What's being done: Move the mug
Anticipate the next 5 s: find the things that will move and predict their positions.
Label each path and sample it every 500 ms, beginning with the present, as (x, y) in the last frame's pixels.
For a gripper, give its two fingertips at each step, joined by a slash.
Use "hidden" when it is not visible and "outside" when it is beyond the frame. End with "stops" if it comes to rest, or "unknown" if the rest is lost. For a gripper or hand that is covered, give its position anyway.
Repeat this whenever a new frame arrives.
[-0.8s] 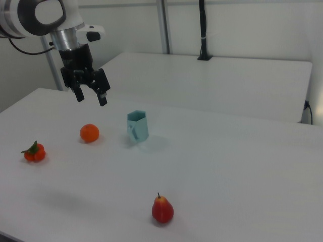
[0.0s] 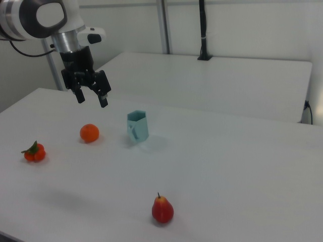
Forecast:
light blue hexagonal mug: (138, 127) (138, 127) (138, 127) (138, 127) (138, 127) (139, 123) (135, 118) (124, 130) (113, 155) (110, 159) (110, 159)
gripper: (105, 106)/(84, 102) (117, 107)/(96, 104) (131, 122)/(111, 120) (139, 131)/(120, 129) (142, 140)/(127, 138) (136, 135)/(132, 134) (133, 126)/(129, 125) (115, 139)/(111, 137) (105, 166)/(101, 164) (107, 170)/(93, 164) (104, 126)/(86, 122)

